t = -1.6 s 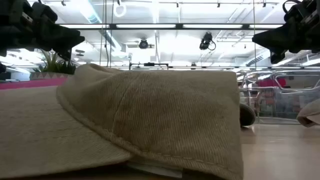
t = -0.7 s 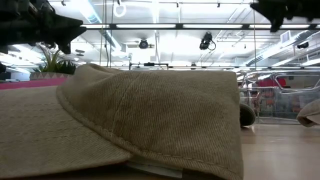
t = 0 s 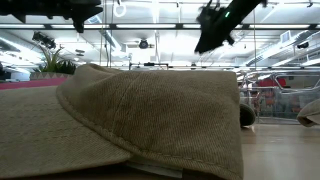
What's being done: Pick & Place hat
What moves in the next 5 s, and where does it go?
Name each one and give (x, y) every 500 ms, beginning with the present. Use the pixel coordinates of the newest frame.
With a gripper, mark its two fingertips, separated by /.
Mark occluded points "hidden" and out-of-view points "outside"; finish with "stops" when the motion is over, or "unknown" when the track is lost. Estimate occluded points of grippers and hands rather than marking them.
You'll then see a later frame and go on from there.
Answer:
dark green baseball cap: hidden hidden hidden hidden (225, 54) (276, 56) (274, 76) (275, 78) (276, 85) (277, 97) (279, 98)
robot's left gripper: (103, 10)/(101, 4) (110, 18)/(108, 13) (110, 18)/(108, 13) (109, 19)/(108, 14) (109, 19)/(108, 14) (109, 20)/(108, 14) (109, 21)/(108, 16) (109, 24)/(108, 19) stops
robot's right gripper: (195, 53)/(199, 54) (195, 96)/(200, 95) (197, 103)/(198, 103) (192, 91)/(193, 91) (221, 27)/(221, 27) (262, 52)/(262, 52) (254, 71)/(254, 71) (248, 61)/(244, 60) (249, 75)/(248, 74) (259, 100)/(259, 100) (257, 75)/(254, 74)

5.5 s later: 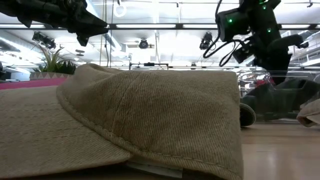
tan baseball cap: (118, 123) (118, 123) (118, 123) (118, 123) (118, 123) (118, 123) (118, 123) (118, 123) (120, 123) (122, 123) (127, 123)
tan baseball cap: hidden hidden hidden hidden hidden hidden hidden (128, 56) (105, 73) (87, 87) hidden
pink plastic bin: (70, 106) (70, 106) (70, 106) (70, 106) (70, 106) (70, 106) (70, 106) (71, 106) (73, 106) (75, 106) (80, 106)
robot's left gripper: (108, 30)/(106, 25) (108, 30)/(106, 25) (117, 16)/(115, 11) (146, 44)/(148, 42) (143, 81)/(151, 79) (138, 105)/(147, 104) (148, 85)/(148, 85) (111, 49)/(111, 49) (100, 64)/(99, 64) (120, 89)/(118, 90) (120, 87)/(112, 89)
robot's right gripper: (280, 86)/(280, 86) (235, 87)/(235, 87) (204, 65)/(203, 65) (201, 62)/(200, 62) (206, 69)/(204, 69) (205, 68)/(203, 69) (205, 68)/(203, 68) (203, 67)/(201, 67) (200, 66)/(198, 66) (200, 65)/(198, 66) (201, 67)/(195, 70)

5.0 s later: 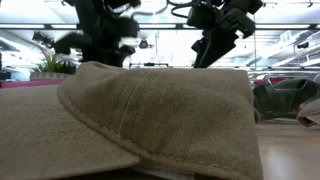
tan baseball cap: (127, 123) (127, 123) (127, 123) (127, 123) (127, 123) (127, 123) (127, 123) (127, 123) (136, 115) (150, 100) (130, 32)
dark green baseball cap: (216, 109) (216, 110) hidden (236, 58) (261, 72) (265, 91) stops
pink plastic bin: (80, 106) (80, 106) (80, 106) (80, 106) (80, 106) (80, 106) (80, 106) (80, 106) hidden hidden (98, 105)
robot's left gripper: (120, 87)/(112, 89) (120, 29)/(116, 27) (120, 34)/(117, 32) (121, 35)/(117, 33) (121, 34)/(117, 32) (122, 33)/(119, 31) (119, 6)/outside (117, 5)/outside (135, 82)/(112, 62) (134, 91)/(134, 90) (144, 14)/(144, 14)
robot's right gripper: (201, 67)/(195, 70) (198, 107)/(190, 107) (199, 78)/(198, 78) (230, 37)/(230, 37) (254, 81)/(253, 81) (254, 80)/(250, 79) (219, 26)/(212, 32) (224, 24)/(207, 33) (245, 2)/(222, 19) outside/(227, 12) outside/(234, 12)

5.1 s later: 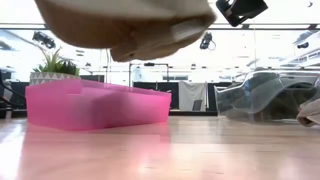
tan baseball cap: (126, 21) (108, 73) (107, 91) (107, 86) stops
tan baseball cap: (102, 107) (102, 108) (97, 110) (90, 111) stops
tan baseball cap: (316, 113) (316, 113) (316, 113) (316, 113) (316, 114) (315, 112) (304, 75) (270, 52) (253, 56) (240, 62) (198, 54)
robot's left gripper: (140, 11)/(140, 11) (115, 65)/(115, 65) (101, 100)/(102, 101) (113, 64)/(117, 63) (125, 21)/(128, 16) (129, 21)/(132, 18) (143, 3)/outside outside (219, 19)/outside (216, 26)/(219, 19) outside
robot's right gripper: outside/(235, 12) outside/(234, 15) (264, 4)/(237, 21) outside/(318, 18) outside outside outside (276, 26)/(276, 26) (242, 24)/(241, 24) (234, 24)/(231, 25) (262, 25)/(246, 31)

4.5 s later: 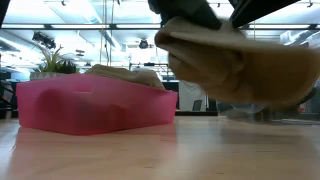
tan baseball cap: (107, 87) (107, 87) (107, 87) (107, 87) (114, 89) (118, 91) hidden hidden hidden (119, 91) (119, 91)
tan baseball cap: (90, 111) (90, 111) (90, 111) (90, 111) (98, 115) (105, 114) stops
tan baseball cap: (239, 62) (195, 53) (151, 44) (107, 34) (116, 61) (121, 67) (121, 72) (120, 79) (119, 79) (119, 72) (118, 71)
pink plastic bin: (96, 105) (96, 105) (96, 105) (96, 105) (99, 105) (103, 105) stops
robot's left gripper: (215, 28)/(217, 22) outside outside outside (92, 59)/(92, 59) (104, 65)/(98, 63) (116, 23)/(105, 12) (139, 69)/(141, 68) (131, 99)/(131, 99) (110, 23)/(110, 23) outside
robot's right gripper: (235, 24)/(231, 25) (265, 25)/(248, 31) (267, 25)/(248, 32) (257, 26)/(242, 33) (255, 22)/(240, 30) (223, 4)/(214, 13) (213, 6)/(205, 13) (219, 17)/(211, 23) stops

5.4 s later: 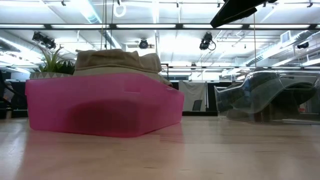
dark green baseball cap: hidden hidden hidden hidden (4, 80) (50, 33) (99, 31) (148, 29) (168, 26) (172, 22) (173, 21)
robot's left gripper: outside outside outside outside outside (20, 23)/(19, 22) (113, 4)/(113, 4) (161, 10)/(161, 10) (157, 19)/(157, 19) (155, 16)/(155, 16) (154, 14)/(154, 14)
robot's right gripper: (221, 16)/(213, 24) (220, 15)/(213, 23) (220, 15)/(213, 23) (217, 8)/(209, 17) outside outside outside (161, 13)/(163, 11) (167, 13)/(170, 9) (165, 18)/(167, 14) (167, 20)/(167, 20)

